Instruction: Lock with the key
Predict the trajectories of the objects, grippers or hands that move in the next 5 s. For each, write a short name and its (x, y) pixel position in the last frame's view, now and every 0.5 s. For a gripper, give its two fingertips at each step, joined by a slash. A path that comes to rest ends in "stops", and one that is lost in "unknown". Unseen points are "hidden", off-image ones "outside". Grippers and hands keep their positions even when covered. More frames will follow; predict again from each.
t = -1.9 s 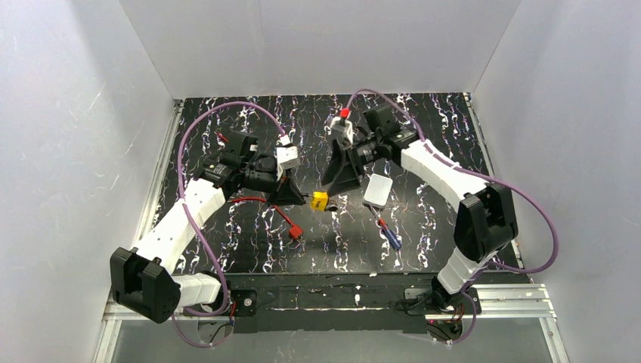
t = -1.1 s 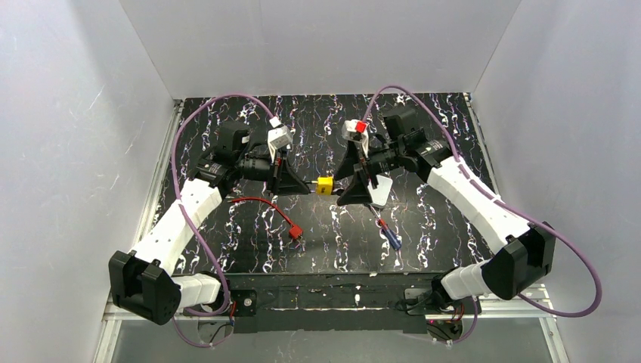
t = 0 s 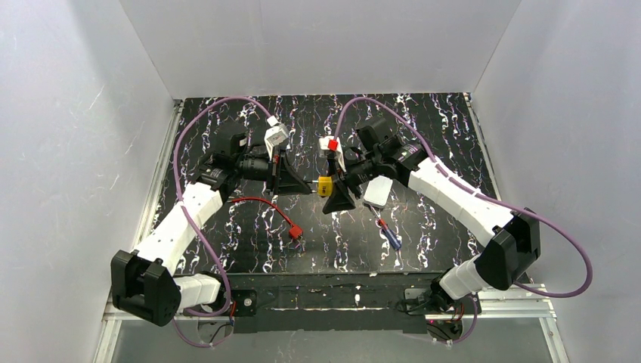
yellow padlock: (322, 187) (321, 188) (322, 189) (324, 187) (326, 183) (328, 179) (328, 176) stops
left gripper: (311, 192)/(311, 187) (310, 193)/(311, 188) (311, 193)/(312, 188) (314, 191)/(315, 186) (315, 189)/(316, 184) (317, 186)/(318, 181) (317, 183)/(318, 178) stops
right gripper: (324, 212)/(329, 181) (322, 208)/(327, 181) (322, 207)/(327, 181) (325, 204)/(329, 179) (326, 198)/(329, 175) (327, 192)/(328, 170) (327, 187)/(328, 166) (324, 182)/(329, 162) stops

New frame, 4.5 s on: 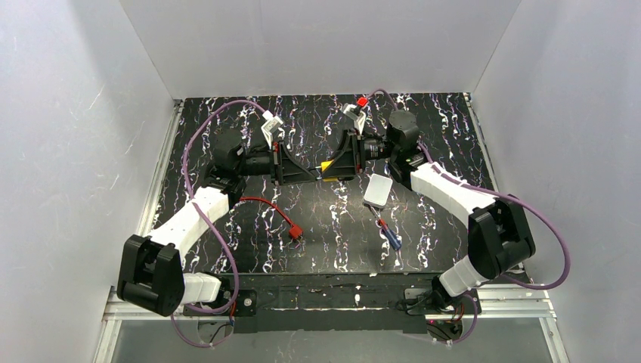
yellow padlock: (327, 171) (327, 172) (327, 172) (324, 168) (322, 162) (320, 160) (320, 160) (320, 160) (320, 160) (313, 167) (315, 172)
small key: hidden hidden hidden hidden (335, 155) (334, 156) (334, 156) (334, 156) (333, 158) (329, 166) (330, 171)
left gripper: (316, 180)/(316, 175) (317, 180)/(317, 176) (318, 181)/(318, 177) (316, 176)/(316, 171) (313, 170)/(312, 165) (311, 167)/(311, 162) (311, 167)/(311, 162) (312, 167)/(311, 162) (312, 167)/(311, 163) (305, 174)/(304, 169) (307, 179)/(307, 174)
right gripper: (324, 178)/(329, 161) (324, 178)/(329, 162) (323, 177)/(329, 163) (326, 172)/(330, 159) (330, 166)/(332, 154) (329, 166)/(333, 153) (327, 166)/(332, 154) (327, 165)/(332, 154) (328, 163)/(333, 154) (340, 161)/(341, 152) (335, 171)/(336, 164)

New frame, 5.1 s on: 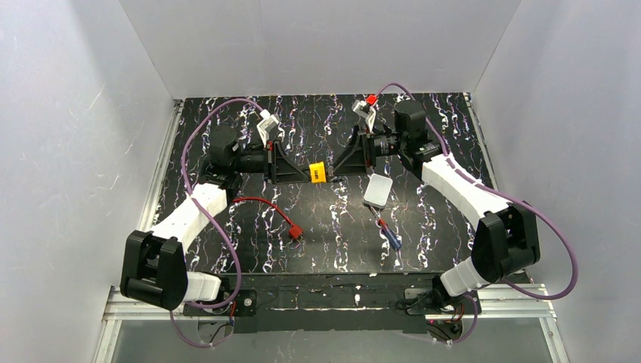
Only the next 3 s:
small key: (330, 171) (330, 171) (333, 171) (347, 160) (351, 154) (349, 156) (348, 159)
left gripper: (307, 180)/(307, 174) (307, 180)/(307, 174) (307, 179)/(307, 175) (303, 173)/(302, 168) (300, 169)/(299, 164) stops
right gripper: (334, 173)/(335, 166) (332, 174)/(333, 169) (333, 173)/(334, 170) (351, 162)/(351, 159) (354, 155)/(354, 153) (350, 156)/(350, 154) (349, 159)/(348, 156)

